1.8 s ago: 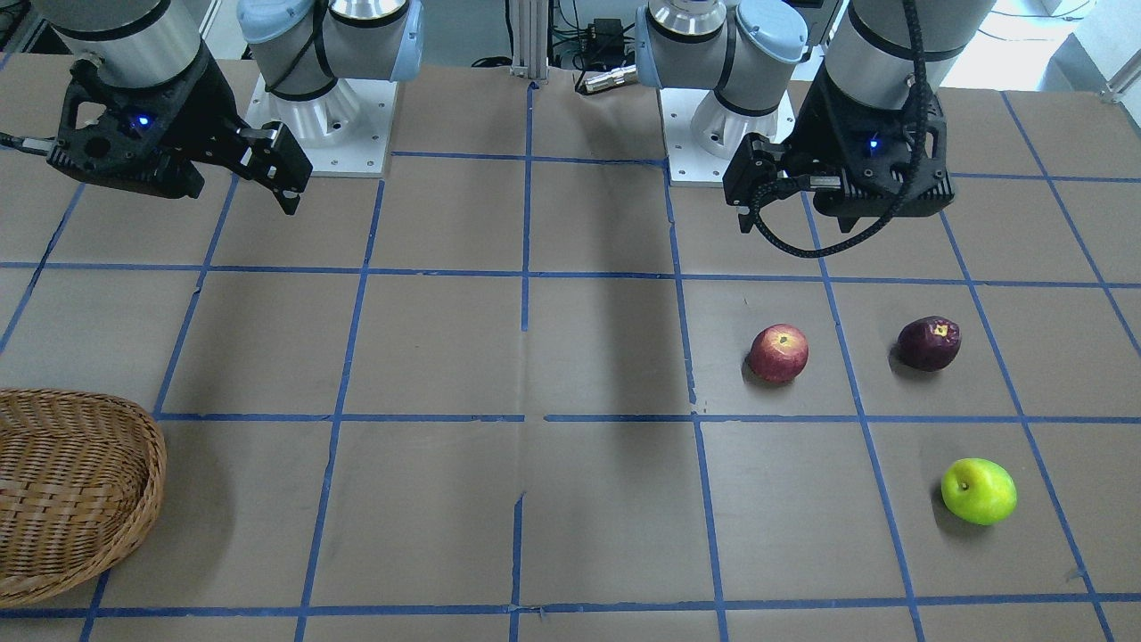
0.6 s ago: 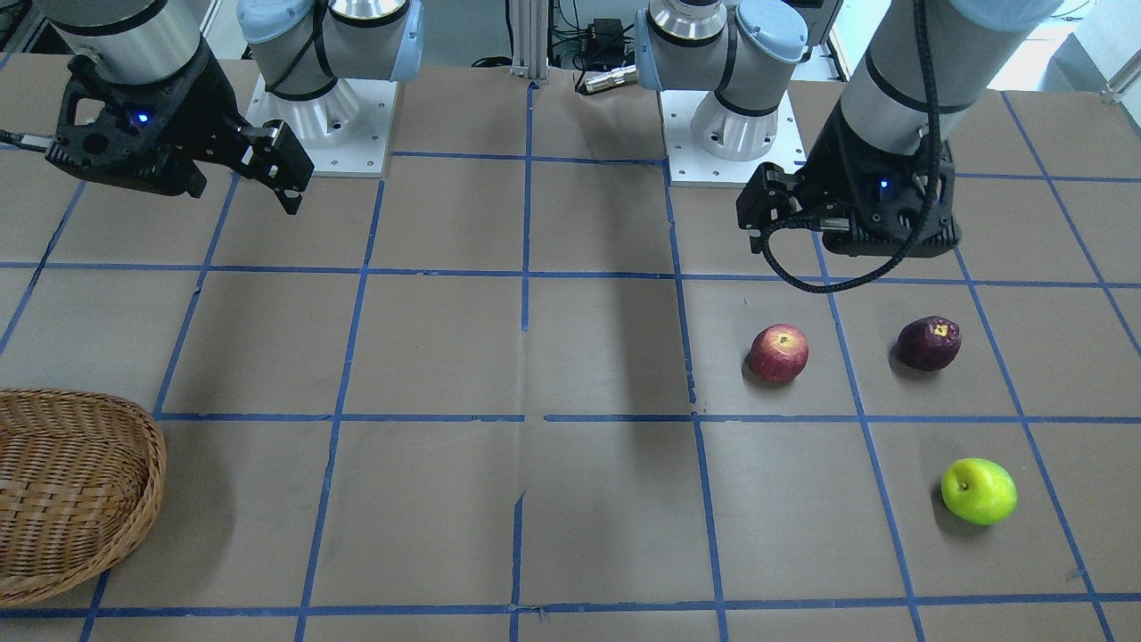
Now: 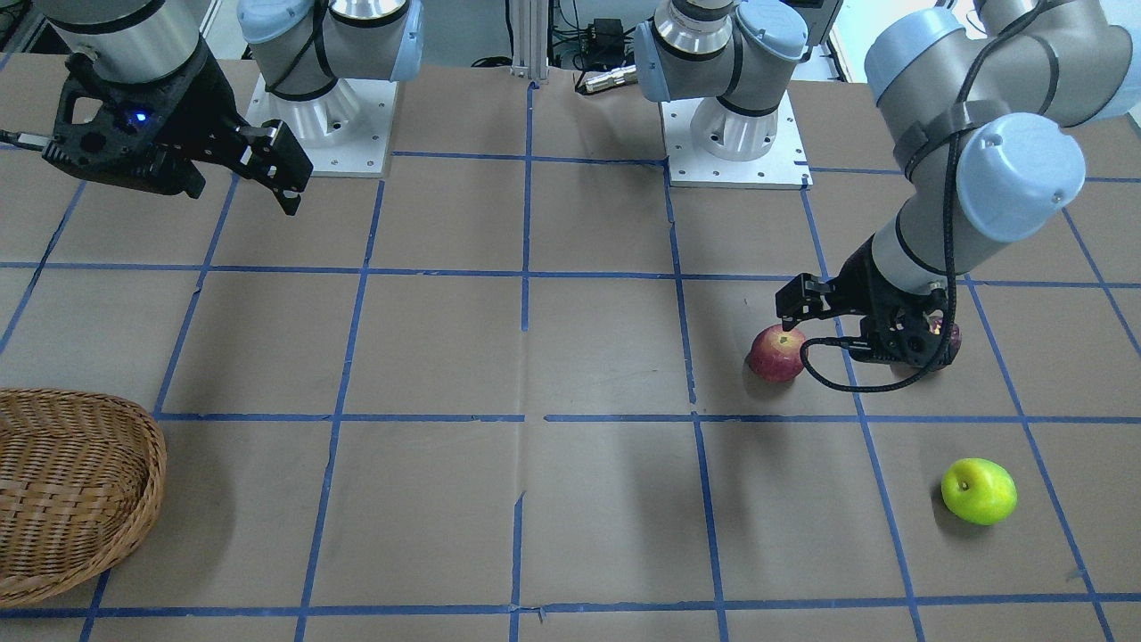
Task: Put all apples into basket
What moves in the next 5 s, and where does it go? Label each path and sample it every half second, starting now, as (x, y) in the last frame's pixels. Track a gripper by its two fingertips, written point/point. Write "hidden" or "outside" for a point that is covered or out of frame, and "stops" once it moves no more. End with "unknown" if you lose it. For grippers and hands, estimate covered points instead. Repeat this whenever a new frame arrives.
red apple: (777, 353) (777, 353) (776, 353) (699, 353) (622, 353) (560, 355) (517, 358) stops
robot's left gripper: (857, 328)/(786, 323) (830, 349)/(768, 346) (800, 350)/(743, 348) (787, 358)/(739, 356) (649, 352)/(598, 347) (554, 343)/(502, 339) (553, 341)/(489, 338) (692, 361)/(620, 359) (917, 340)/(842, 337) (999, 322)/(934, 315) (973, 339)/(914, 329)
robot's right gripper: (292, 208)/(205, 192) (292, 209)/(204, 193) (292, 208)/(205, 192) (292, 209)/(205, 193) (291, 209)/(203, 193) (290, 212)/(202, 196) (301, 236)/(217, 220) (319, 258)/(239, 243) (402, 308)/(330, 290) (487, 336)/(423, 314) (531, 358)/(471, 336)

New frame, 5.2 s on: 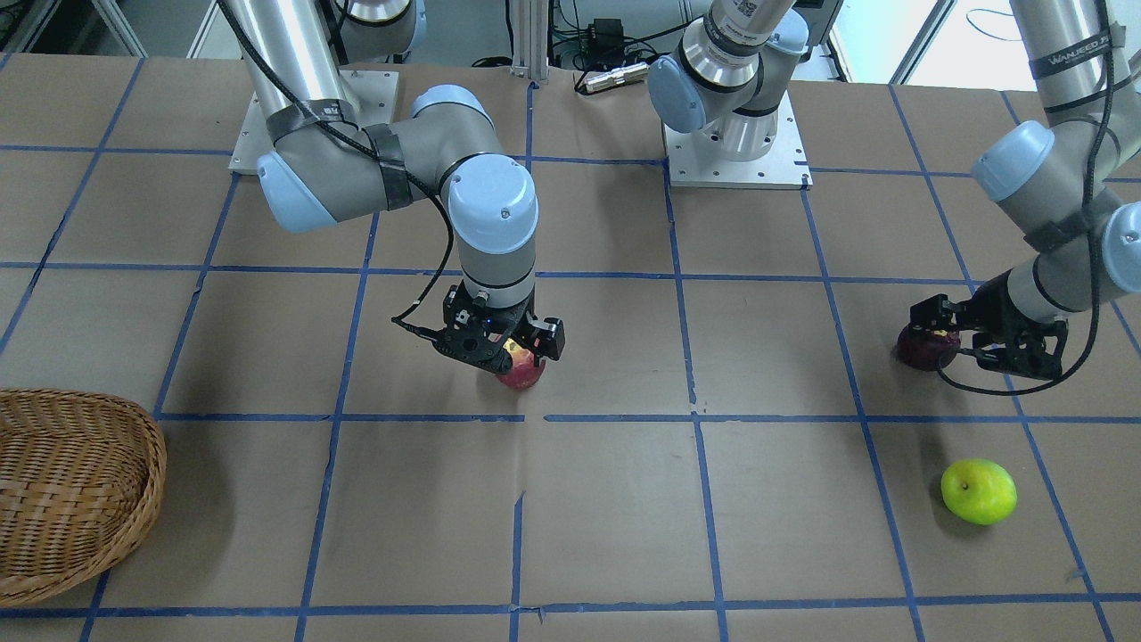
red apple: (517, 358) (517, 358) (484, 359) (377, 359) (269, 360) (168, 369) (97, 413) (25, 457) (12, 476) (29, 481) (30, 481)
dark purple apple: (927, 342) (927, 342) (892, 344) (778, 350) (663, 356) (565, 361) (538, 364) (511, 368) (501, 369) stops
robot's left gripper: (965, 347)/(907, 336) (960, 350)/(906, 340) (956, 351)/(908, 340) (900, 358)/(843, 341) (742, 357)/(683, 349) (579, 355)/(521, 354) (530, 358)/(474, 357) (542, 369)/(475, 366) (728, 393)/(654, 392) (952, 421)/(880, 411) (1016, 452)/(951, 433)
robot's right gripper: (537, 361)/(478, 341) (540, 365)/(482, 345) (544, 368)/(488, 350) (543, 366)/(493, 353) (445, 364)/(388, 349) (181, 360)/(111, 351) (62, 420)/outside (36, 473)/outside (51, 485)/outside (66, 478)/outside (54, 457)/outside

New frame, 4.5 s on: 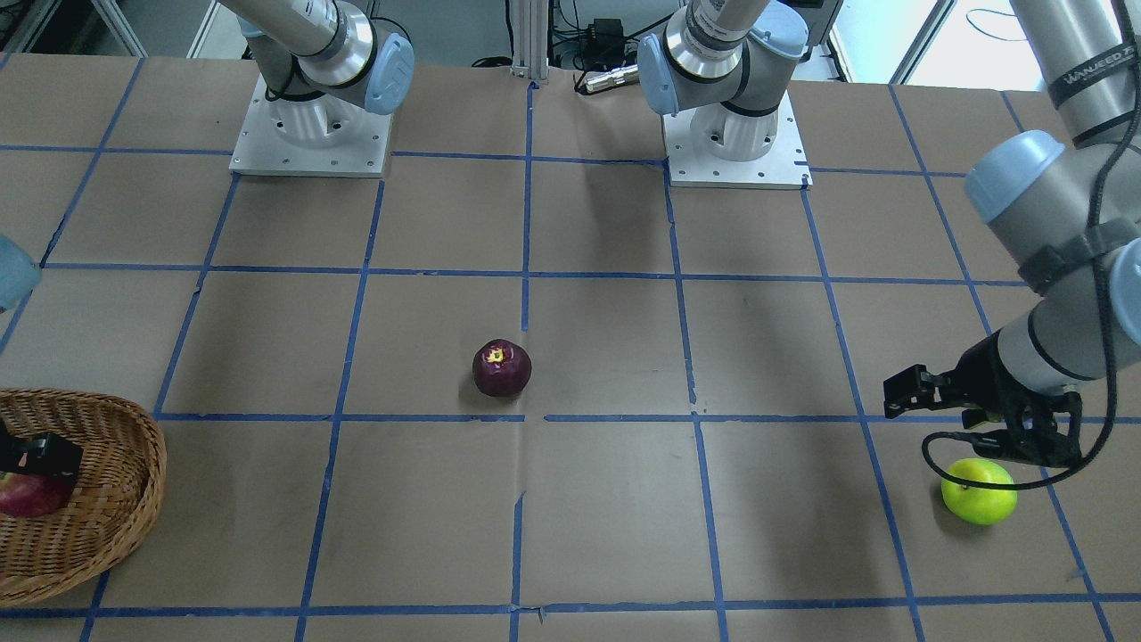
dark purple apple: (501, 369) (501, 369) (501, 369) (501, 369) (501, 369) (501, 369) (501, 369) (466, 373) (303, 391) (140, 410) (39, 421)
green apple: (979, 490) (979, 490) (979, 490) (975, 487) (953, 470) (895, 443) (836, 417) (775, 393) (704, 381) (634, 368) (574, 361)
robot's left gripper: (957, 421)/(885, 411) (1018, 455)/(953, 436) (1023, 489)/(963, 468) (1001, 501)/(948, 481) (976, 481)/(930, 464) (877, 426)/(827, 416) (825, 404)/(774, 396) (810, 397)/(760, 391) (758, 376)/(707, 372) (673, 360)/(621, 361) (591, 352)/(539, 356)
robot's right gripper: (66, 477)/outside (53, 456)/outside (193, 427)/(109, 422) (435, 391)/(364, 371) (516, 354)/(451, 333) (532, 361)/(472, 342) (531, 364)/(472, 346) (528, 369)/(478, 355) (500, 378)/(446, 360) (263, 413)/(201, 391) (20, 417)/outside

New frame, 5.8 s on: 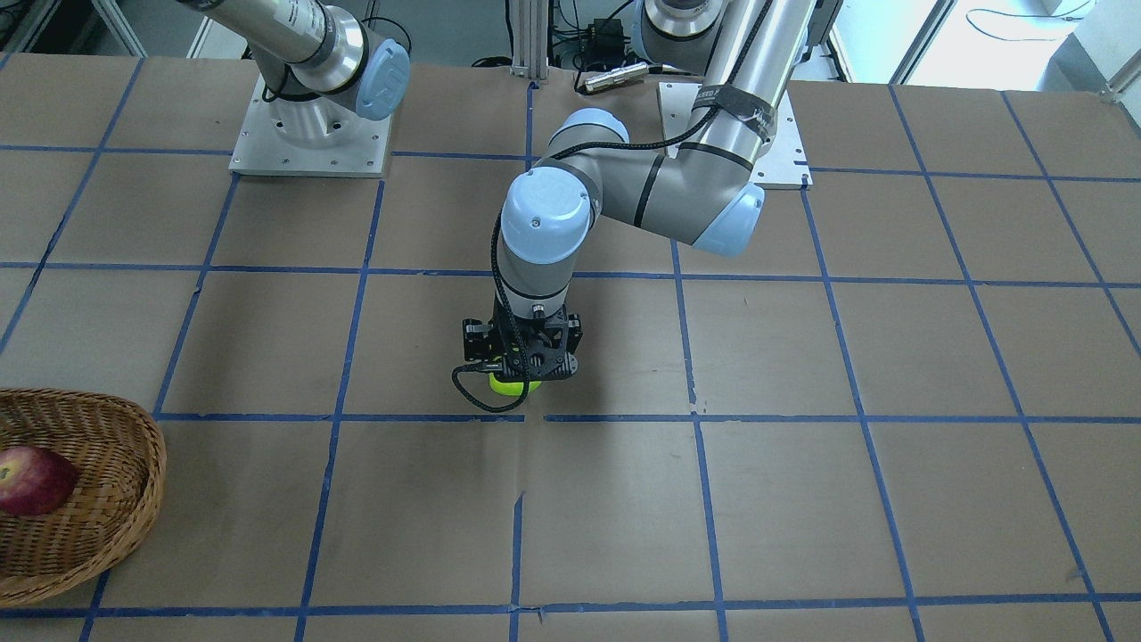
green apple: (505, 366) (505, 366) (505, 366) (505, 366) (505, 366) (505, 366) (505, 366) (505, 366) (499, 367) (435, 388) (371, 408)
robot's left gripper: (542, 364)/(490, 368) (536, 366)/(481, 369) (588, 388)/(515, 391) (675, 347)/(592, 340) (809, 269)/(717, 262) (858, 251)/(769, 249) (844, 265)/(756, 262) stops
robot's right gripper: outside outside outside outside (192, 368)/(113, 362) (415, 382)/(339, 375) (515, 384)/(446, 385) (528, 370)/(463, 373) (532, 362)/(469, 366) (533, 364)/(473, 368) (521, 372)/(468, 375)

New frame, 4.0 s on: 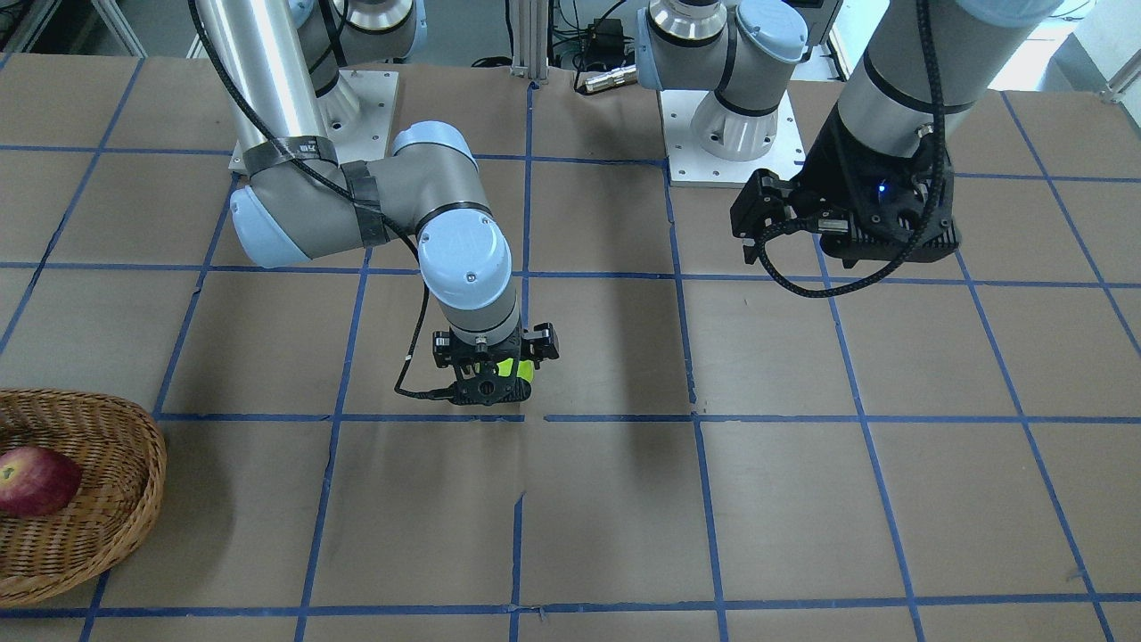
green apple: (505, 366) (440, 386) (376, 407) (312, 427) (117, 452) (70, 458) (74, 458) (83, 460) (94, 463) (103, 465) (103, 465)
robot's right gripper: (533, 362)/(469, 367) (533, 364)/(473, 368) (524, 370)/(471, 374) (376, 420)/(313, 417) (137, 454)/(65, 450) (90, 457)/(21, 453) (103, 459)/(38, 455) (121, 460)/(47, 456) (111, 446)/(31, 441) (98, 354)/(12, 344) (150, 241)/(67, 225)

